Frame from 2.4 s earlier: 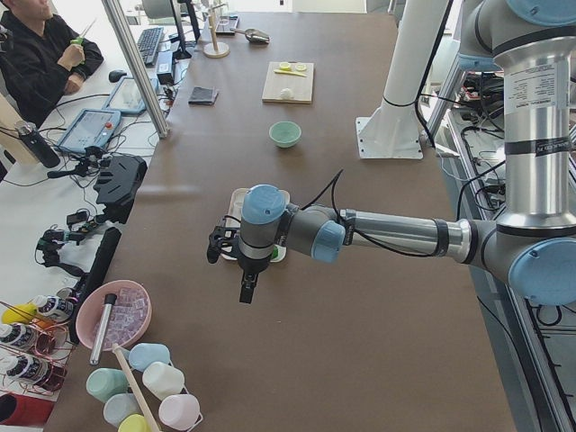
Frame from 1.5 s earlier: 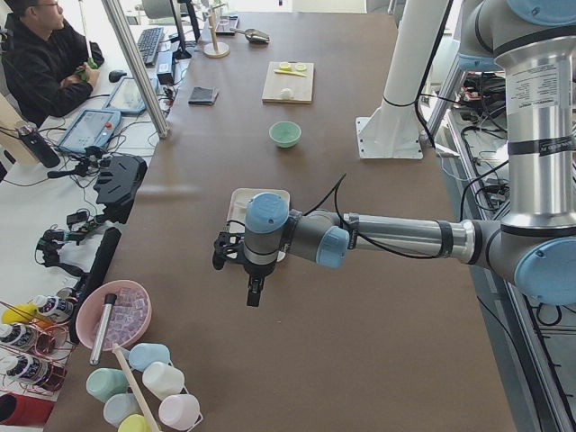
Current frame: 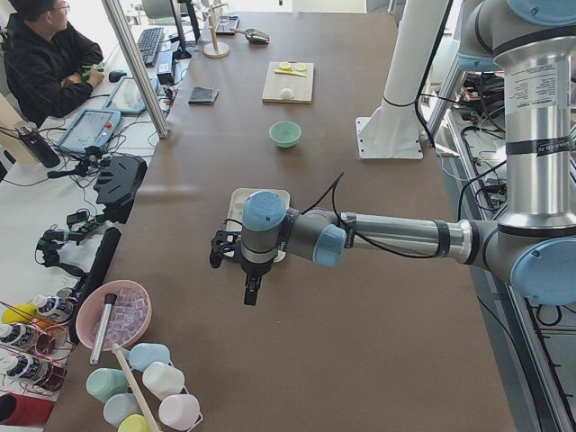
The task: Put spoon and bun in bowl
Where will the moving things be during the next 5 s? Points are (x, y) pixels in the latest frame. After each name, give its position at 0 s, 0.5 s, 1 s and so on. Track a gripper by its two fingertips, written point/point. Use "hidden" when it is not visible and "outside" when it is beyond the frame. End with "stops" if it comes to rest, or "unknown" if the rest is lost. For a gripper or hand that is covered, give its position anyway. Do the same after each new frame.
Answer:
white spoon: (252, 208) (252, 208) (252, 208) (252, 208) (252, 208) (252, 208) (252, 208) (252, 208) (252, 208) (250, 197) (248, 187)
robot's left gripper: (251, 300)/(256, 270) (249, 295)/(255, 265) (236, 266)/(246, 239) (231, 230)/(240, 207) (238, 214)/(244, 192) (250, 203)/(255, 184) (251, 207)/(257, 189) (252, 211)/(257, 194) (256, 214)/(261, 199) (259, 212)/(260, 206) (260, 199)/(261, 196)
robot's right gripper: (281, 8)/(280, 0) (281, 8)/(280, 0) (274, 7)/outside (275, 8)/(273, 1) (275, 10)/(274, 3) (273, 18)/(272, 11) (271, 30)/(271, 24) (270, 39)/(272, 33) (270, 43)/(271, 36) stops

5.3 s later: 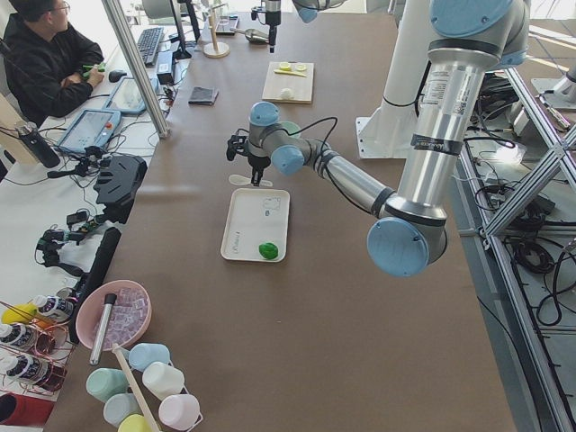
white spoon: (248, 181) (243, 157) (253, 147) (264, 140) (272, 133) (275, 127) (279, 123) (284, 124) (290, 126) (290, 129) (291, 133)
robot's left gripper: (257, 186)/(257, 182) (251, 161)/(252, 158) (267, 145)/(268, 142) (274, 145)/(274, 142) (280, 134)/(281, 131) (283, 127)/(284, 124) (285, 127)/(286, 124) (287, 127)/(288, 125) (297, 130)/(297, 127) (300, 131)/(300, 128) (295, 133)/(296, 125)
robot's right gripper: (272, 54)/(274, 47) (283, 76)/(284, 68) (290, 90)/(291, 81) (285, 95)/(286, 86) (284, 97)/(285, 90) (283, 93)/(284, 92) (279, 85)/(279, 84) (276, 83)/(276, 82) stops

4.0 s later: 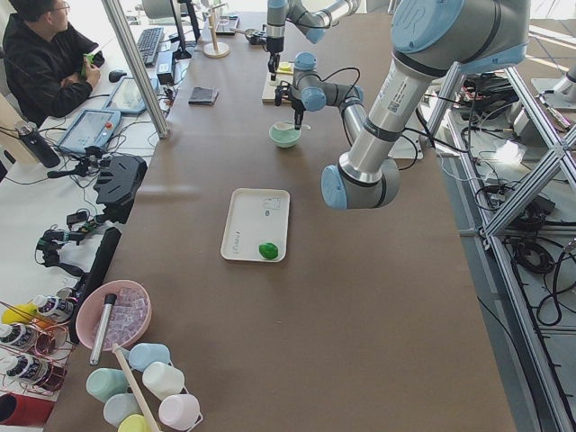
robot's left gripper: (297, 130)/(297, 127) (300, 131)/(301, 128) (295, 133)/(296, 125) (274, 135)/(277, 120) (238, 154)/(247, 140) (218, 171)/(228, 157) (217, 174)/(227, 160) (221, 180)/(232, 165) (207, 193)/(219, 175) (197, 242)/(210, 217) (218, 287)/(226, 257)
robot's right gripper: (273, 82)/(274, 82) (273, 82)/(273, 82) (274, 82)/(274, 81) (276, 86)/(276, 85) (281, 100)/(281, 99) (278, 116)/(278, 115) (278, 121)/(279, 118) (280, 91)/(280, 83) (278, 55)/(275, 47) (273, 20)/(269, 13) outside

